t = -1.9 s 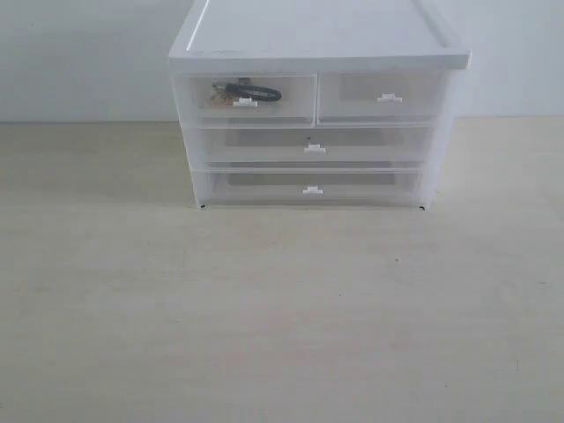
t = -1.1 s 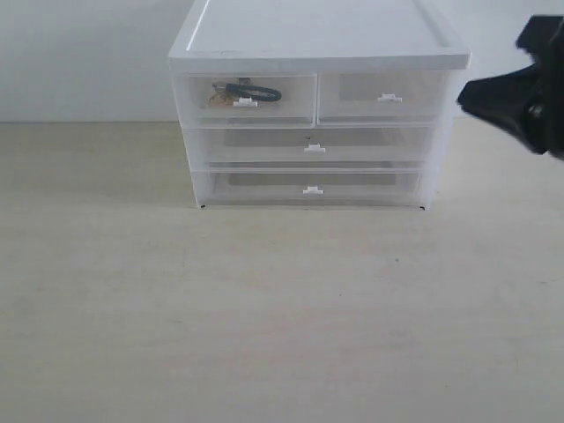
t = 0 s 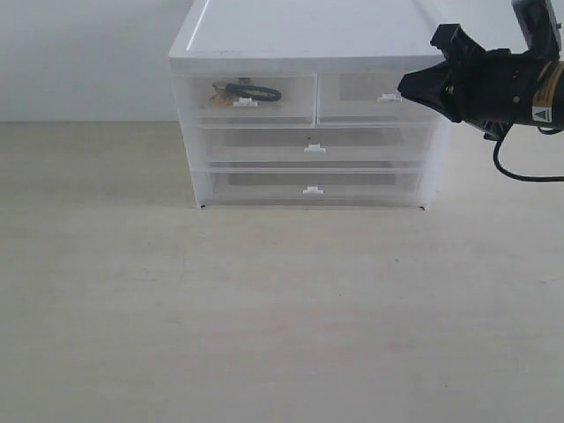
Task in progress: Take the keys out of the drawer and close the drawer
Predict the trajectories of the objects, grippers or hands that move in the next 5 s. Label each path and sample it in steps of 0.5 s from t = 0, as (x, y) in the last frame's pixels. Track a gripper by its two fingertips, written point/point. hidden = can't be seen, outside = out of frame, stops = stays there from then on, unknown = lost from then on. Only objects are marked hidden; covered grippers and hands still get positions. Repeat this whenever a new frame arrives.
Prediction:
robot's left gripper: outside outside (92, 130)/(96, 129) (201, 140)/(203, 139) (224, 130)/(226, 129) (223, 121)/(237, 114) (231, 119)/(248, 106) (237, 113)/(253, 99) (245, 106)/(262, 93) (249, 107)/(252, 105) (249, 108)/(252, 105)
robot's right gripper: (397, 85)/(398, 85) (404, 78)/(404, 78) stops

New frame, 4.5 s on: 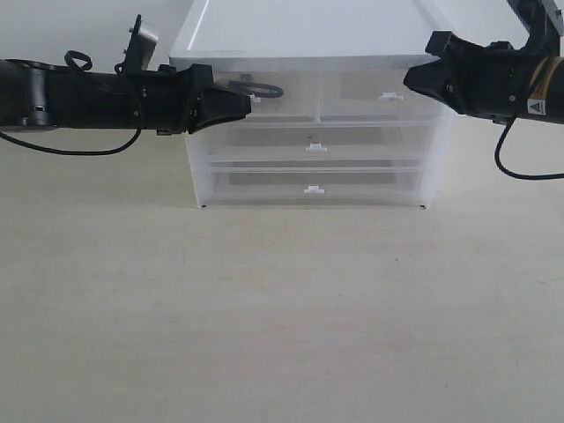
keychain with black strap: (244, 92) (242, 99) (240, 106) (237, 113) (233, 120) (229, 122) (225, 121) (221, 119) (216, 117) stops
small clear drawer: (250, 97) (248, 103) (246, 109) (243, 115) (239, 120) (235, 122) (231, 120) (226, 119) (220, 118) stops
white plastic drawer cabinet: (316, 100) (316, 100) (316, 100) (315, 101) (309, 105) (304, 106) (299, 104) (295, 102) (292, 101) stops
robot's left gripper: (249, 107)/(252, 105) (249, 108)/(252, 105) (247, 119)/(250, 117) (237, 139)/(240, 137) (233, 150)/(235, 149) (233, 150)/(235, 149) (233, 150)/(235, 149) (237, 149)/(239, 149) (188, 140)/(190, 141) (159, 59)/(187, 96) (168, 71)/(186, 110)
robot's right gripper: (406, 77)/(406, 77) (406, 77)/(406, 77) (406, 77)/(406, 77) (405, 77)/(405, 77) (395, 77)/(395, 77) (321, 93)/(321, 93) (325, 66)/(325, 66) (318, 72)/(319, 72) (309, 74)/(309, 74) (309, 91)/(309, 91) (311, 102)/(311, 102)

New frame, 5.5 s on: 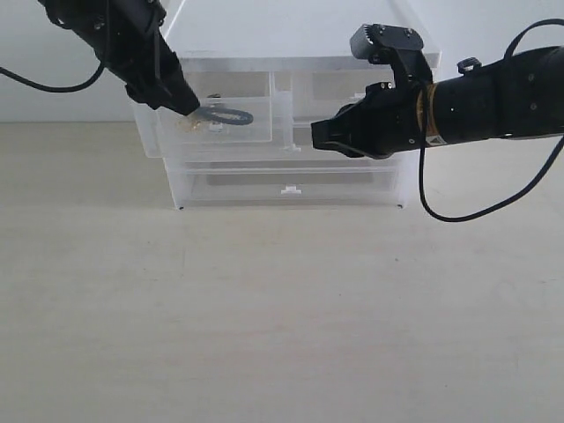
keychain with black strap: (212, 115) (212, 115) (212, 116) (209, 126) (207, 137) (207, 137) (207, 138) (207, 140) (207, 141) (207, 142) (209, 126)
small clear drawer: (216, 117) (216, 117) (215, 118) (212, 125) (209, 133) stops
robot's left gripper: (176, 73)/(194, 110) (197, 89)/(207, 128) (201, 116)/(201, 121) (191, 126)/(191, 132) (195, 98)/(201, 132) (199, 49)/(212, 89) (200, 80)/(210, 118) (201, 92)/(210, 129) (197, 95)/(210, 135) (195, 99)/(206, 139) (199, 107)/(204, 127)
robot's right gripper: (310, 140)/(310, 140) (310, 142)/(310, 142) (327, 109)/(327, 109) (331, 86)/(331, 86) stops

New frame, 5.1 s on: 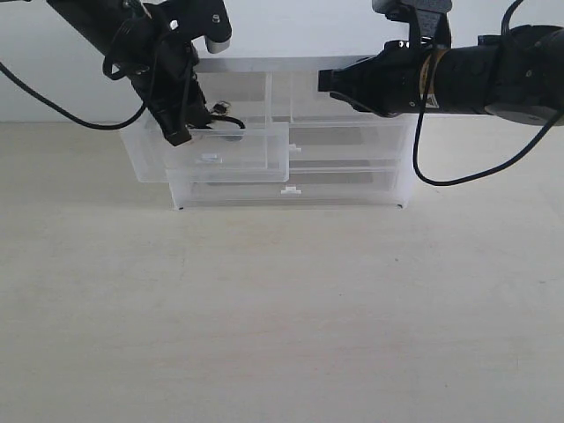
keychain with black strap: (210, 122) (208, 117) (208, 117) (208, 118) (208, 118) (209, 118) (194, 101) (175, 74) (178, 48) (175, 50) (184, 148)
small clear drawer: (209, 137) (209, 137) (209, 137) (209, 137) (209, 137) (209, 137) (203, 137) (196, 137) stops
robot's left gripper: (199, 108)/(203, 126) (198, 89)/(198, 92) (197, 85)/(199, 94) (200, 94)/(209, 129) (204, 105)/(213, 139) (206, 113)/(210, 130) (198, 104)/(199, 108) (195, 31)/(196, 35) outside outside (160, 72)/(161, 77)

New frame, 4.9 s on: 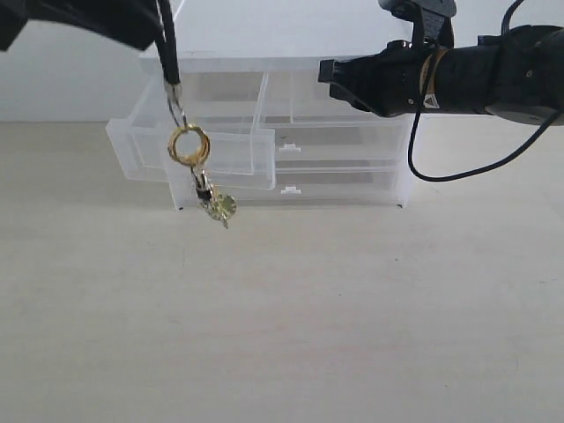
keychain with black strap: (186, 129) (175, 227) (254, 318) stops
small clear drawer: (196, 137) (196, 137) (196, 137) (196, 137) (196, 137) (201, 133) (207, 129) (211, 118) (218, 105) (221, 98) (221, 98)
robot's left gripper: (160, 33)/(161, 37) (167, 167)/(167, 171) (179, 145)/(185, 168) (123, 139)/(125, 142) (122, 153)/(125, 156) (146, 162)/(148, 164) (152, 160)/(155, 163) (156, 132)/(158, 135) (167, 115)/(169, 117) (173, 102)/(175, 104) (174, 103)/(177, 105)
robot's right gripper: (330, 87)/(330, 87) (321, 85)/(321, 85) (303, 91)/(303, 91) (307, 110)/(307, 110) (226, 186)/(226, 186) (224, 172)/(224, 172) (254, 152)/(254, 152) (256, 121)/(256, 121) (247, 110)/(247, 110) (261, 98)/(261, 98) (264, 102)/(264, 102)

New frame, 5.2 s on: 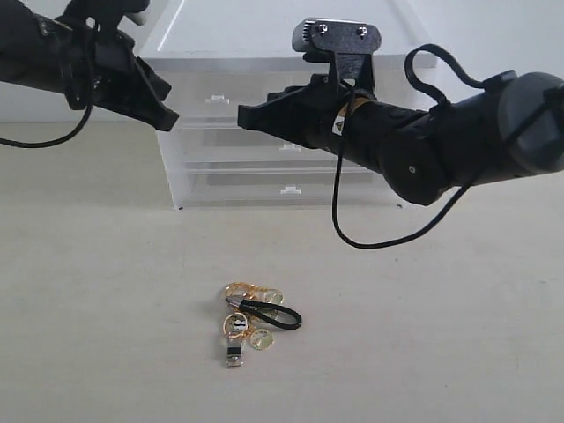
robot's left gripper: (164, 89)/(167, 91) (132, 122)/(135, 124) (72, 241)/(74, 244) outside outside outside outside outside stops
robot's right gripper: (269, 102)/(269, 102) (323, 111)/(323, 111) (365, 176)/(365, 176) (365, 176)/(365, 176) (365, 176)/(365, 176) (365, 176)/(365, 176) (365, 176)/(365, 176) (365, 176)/(365, 176) (365, 176)/(365, 176) (480, 151)/(480, 151) outside

